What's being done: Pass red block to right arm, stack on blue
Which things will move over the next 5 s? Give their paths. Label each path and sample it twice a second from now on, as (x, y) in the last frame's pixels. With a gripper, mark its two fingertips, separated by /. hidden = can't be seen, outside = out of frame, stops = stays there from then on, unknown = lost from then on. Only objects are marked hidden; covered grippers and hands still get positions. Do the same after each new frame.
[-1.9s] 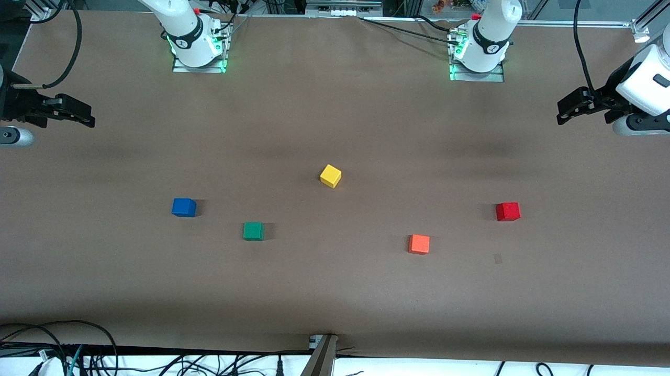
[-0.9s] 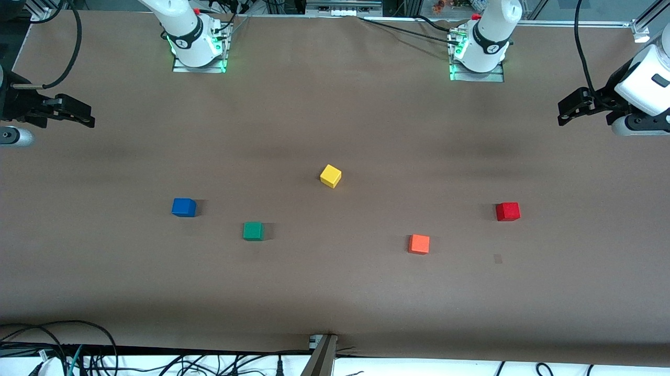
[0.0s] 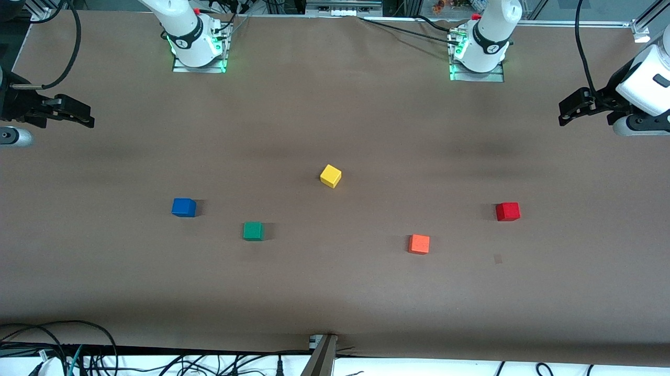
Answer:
robot's left gripper: (562, 121)/(607, 120) (562, 121)/(606, 120) (561, 121)/(606, 120) (561, 122)/(606, 121) (574, 118)/(620, 117) (589, 126)/(641, 120) (632, 123)/outside outside (650, 170)/outside (597, 181)/(605, 210) (552, 190)/(555, 218)
robot's right gripper: (48, 124)/(91, 124) (48, 124)/(91, 124) (46, 124)/(89, 124) (46, 124)/(89, 124) (46, 128)/(90, 128) (48, 133)/(91, 133) (52, 137)/(95, 138) (56, 140)/(97, 140) (58, 142)/(100, 142) stops

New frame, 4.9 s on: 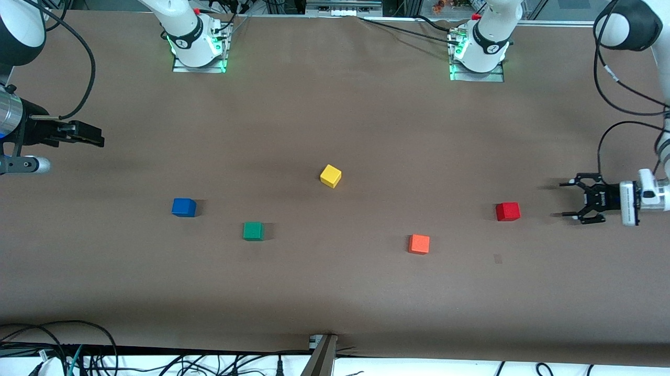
red block: (508, 212) (508, 212) (508, 212) (501, 212) (489, 212) (478, 212) (433, 211) (377, 210) (328, 208) (306, 206) (306, 207)
robot's left gripper: (559, 187)/(562, 214) (537, 198)/(539, 226) (518, 202)/(520, 229) (508, 202)/(510, 229) (503, 208)/(504, 224) (480, 206)/(479, 223) (437, 196)/(432, 214) (372, 200)/(368, 219) (322, 199)/(318, 219) (300, 195)/(297, 216) (301, 196)/(298, 218)
robot's right gripper: (60, 143)/(101, 143) (60, 144)/(101, 143) (60, 144)/(101, 143) (60, 145)/(101, 143) (63, 146)/(104, 145) (88, 152)/(125, 149) (163, 169)/(182, 163) (214, 191)/(221, 187) (262, 207)/(272, 204) (286, 210)/(299, 207) (291, 210)/(302, 210)

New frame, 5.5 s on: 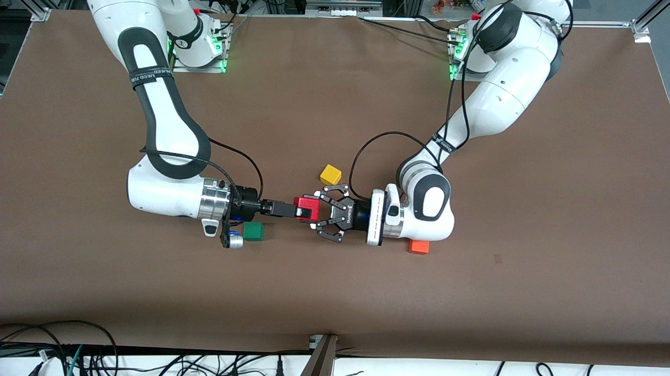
red block: (307, 209) (307, 209) (290, 218) (238, 223) (190, 223) (171, 212) (171, 206) (174, 205) stops
robot's left gripper: (302, 198)/(300, 219) (303, 198)/(300, 219) (328, 203)/(325, 240) (399, 203)/(392, 241) (492, 187)/(486, 225) (545, 183)/(545, 221) (579, 148)/(594, 188) (533, 119)/(570, 143) (542, 126)/(582, 138) (547, 129)/(588, 137) (548, 132)/(590, 139)
robot's right gripper: (303, 212)/(311, 213) (303, 212)/(311, 213) (289, 221)/(297, 223) (232, 234)/(247, 232) (179, 228)/(197, 226) (161, 216)/(179, 216) (163, 209)/(180, 210) (173, 206)/(190, 207) (170, 208)/(187, 208) stops

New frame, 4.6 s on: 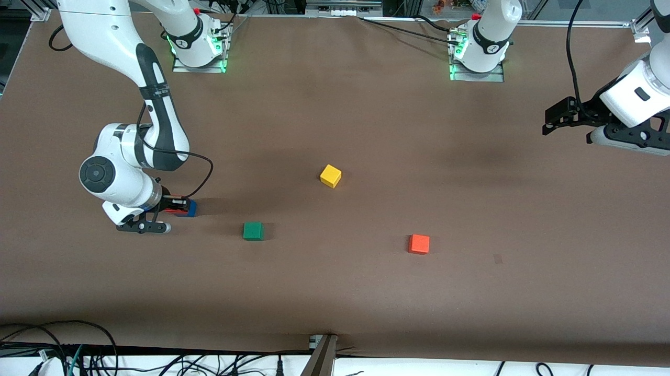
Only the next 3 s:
robot's left gripper: (545, 131)/(586, 139) (550, 133)/(593, 140) (571, 137)/(617, 144) (565, 146)/(609, 152) stops
robot's right gripper: (167, 208)/(185, 209) (167, 207)/(185, 208) (158, 208)/(182, 210) (125, 212)/(158, 215) (87, 180)/(125, 183) (70, 148)/(110, 147) (26, 112)/(70, 111)

